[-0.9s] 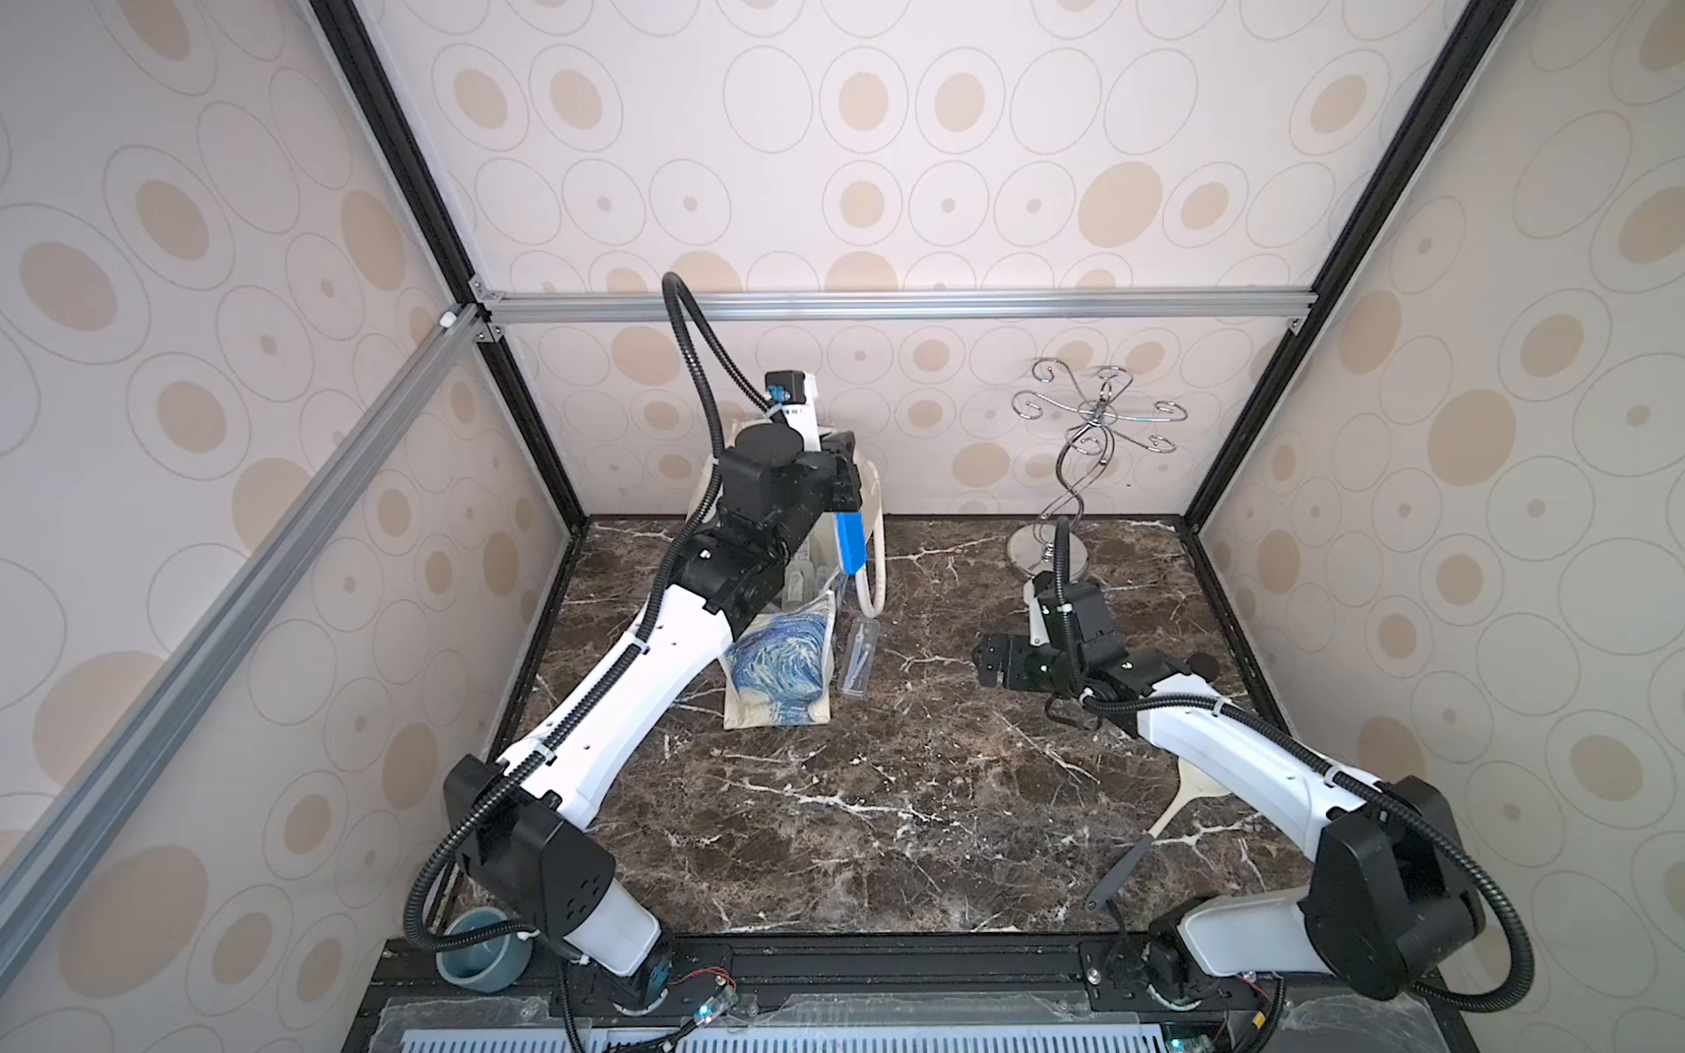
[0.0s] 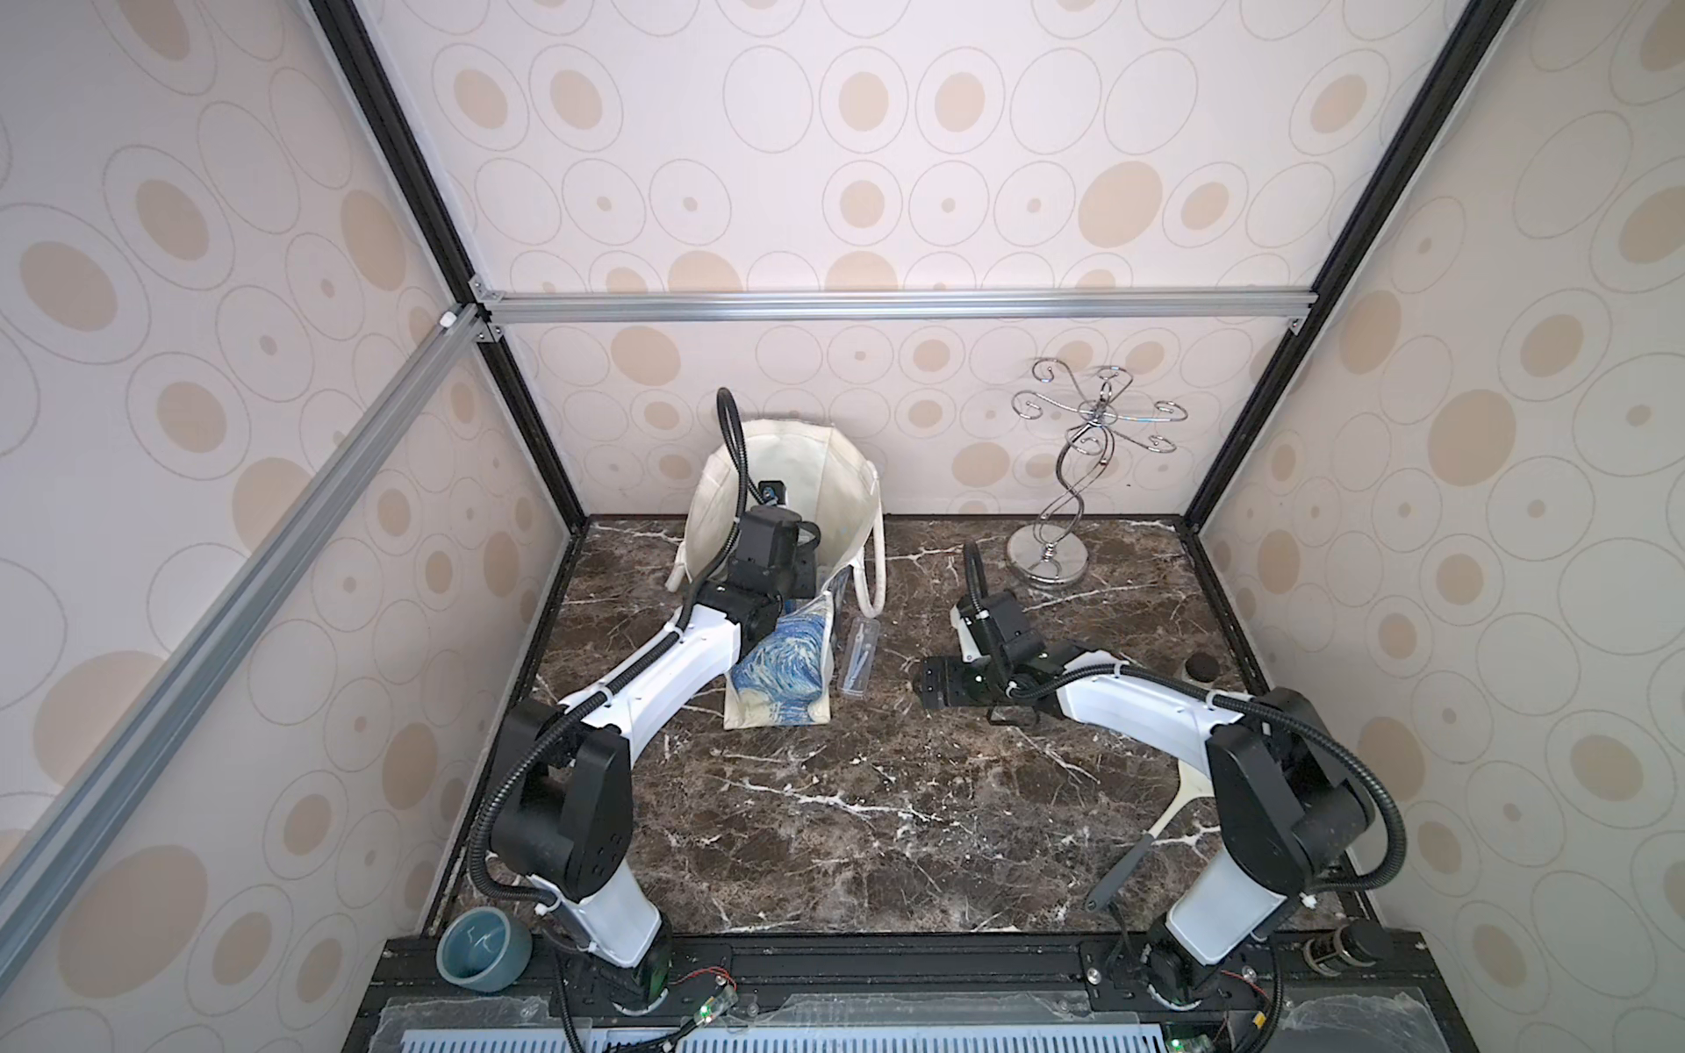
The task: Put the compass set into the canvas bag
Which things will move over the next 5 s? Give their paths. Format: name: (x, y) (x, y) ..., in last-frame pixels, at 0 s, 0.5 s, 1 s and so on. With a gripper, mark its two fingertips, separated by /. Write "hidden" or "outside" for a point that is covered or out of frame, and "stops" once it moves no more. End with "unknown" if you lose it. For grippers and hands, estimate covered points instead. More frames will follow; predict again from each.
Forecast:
clear plastic compass case: (858, 655) (858, 655) (858, 655) (864, 655) (884, 654) (909, 650) (960, 627) (1008, 606) (1027, 607) (1021, 601) (1014, 591)
robot's left gripper: (783, 551)/(795, 550) (762, 533)/(825, 527) (768, 543)/(827, 544) (762, 560)/(819, 561) (764, 568)/(820, 567) (781, 573)/(837, 572) (868, 583)/(927, 589) (934, 561)/(988, 565) (992, 587)/(1031, 592) (1018, 585)/(1029, 587) (1023, 582)/(1030, 583)
robot's right gripper: (918, 684)/(973, 683) (878, 667)/(930, 667) (851, 668)/(900, 662) (844, 663)/(890, 655) (881, 662)/(908, 658) (904, 673)/(928, 671) (948, 650)/(973, 648) (1012, 630)/(1040, 627) stops

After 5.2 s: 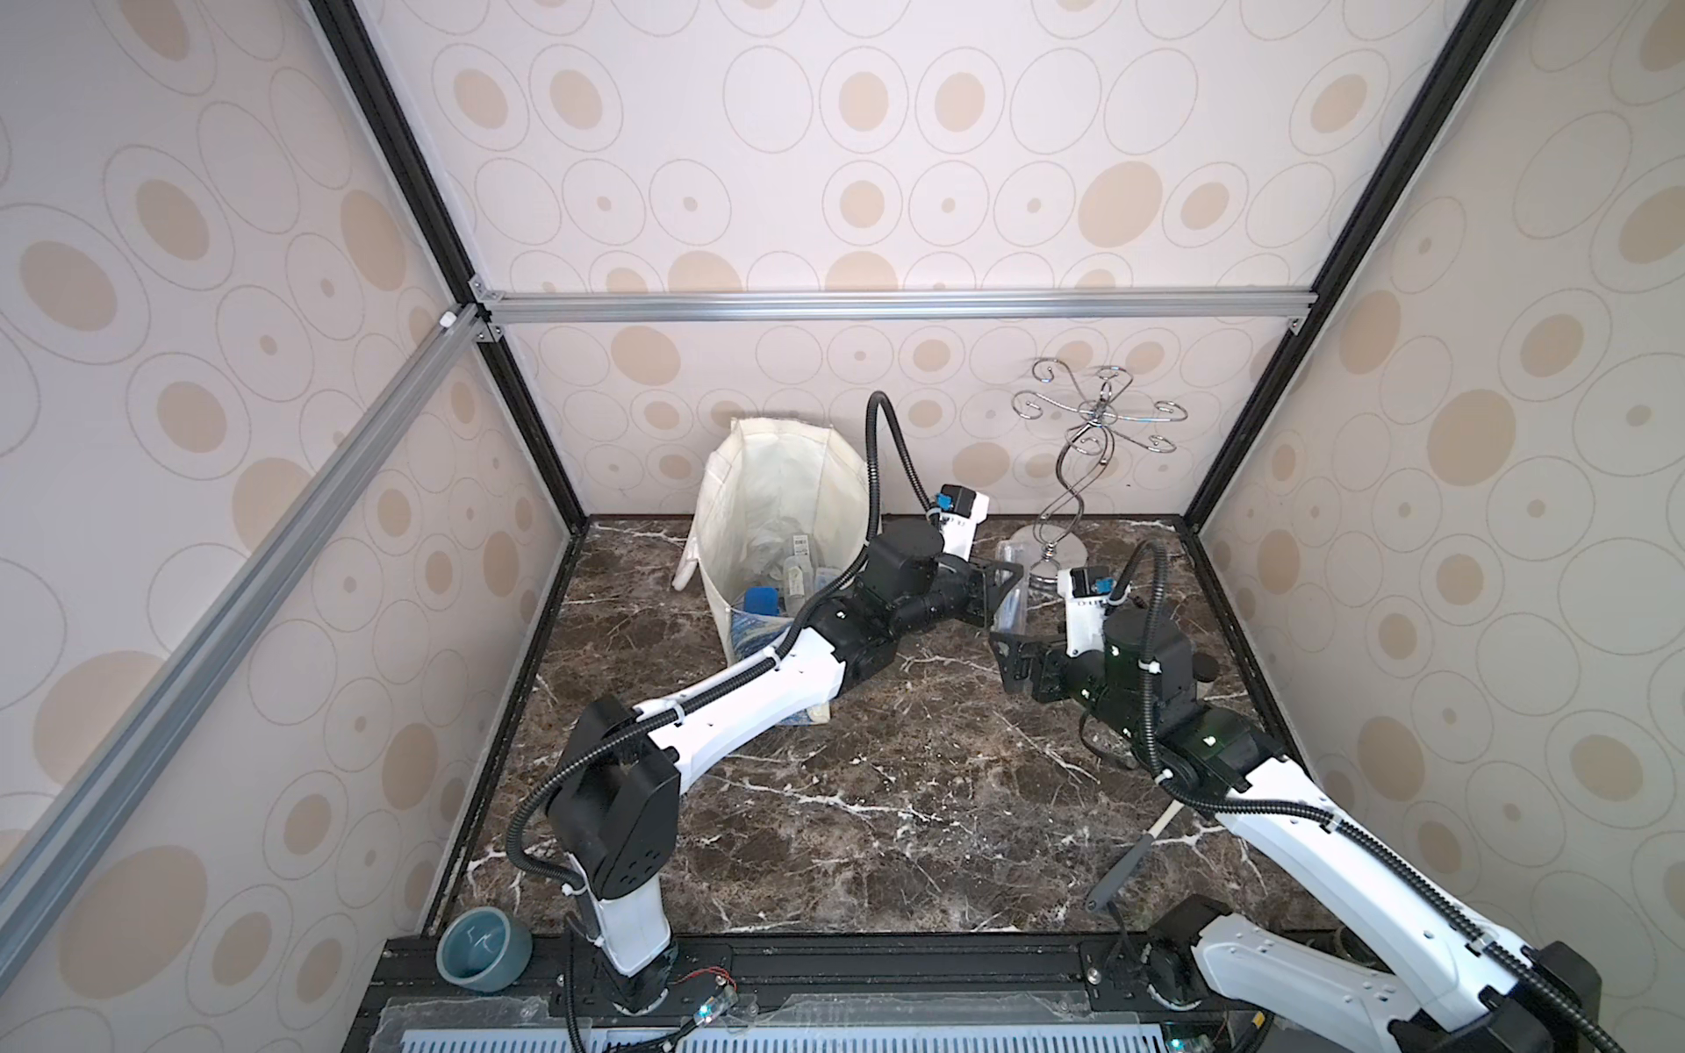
clear plastic compass case: (1011, 587) hidden hidden hidden hidden (824, 592) stops
robot's left gripper: (1009, 568)/(1018, 570) (903, 457)/(914, 457) (813, 483)/(823, 483) (804, 566)/(818, 567) (765, 526)/(834, 529) (620, 531)/(703, 508) (580, 689)/(650, 658) (579, 691)/(645, 657) (593, 684)/(656, 656) (614, 675)/(680, 658) (634, 657)/(700, 650)
robot's right gripper: (994, 635)/(1056, 625) (1016, 650)/(1081, 644) (1009, 662)/(1074, 658) (1013, 667)/(1079, 663) (1025, 675)/(1093, 671) (1052, 675)/(1119, 673) (1062, 677)/(1128, 674) (1071, 672)/(1133, 673) stops

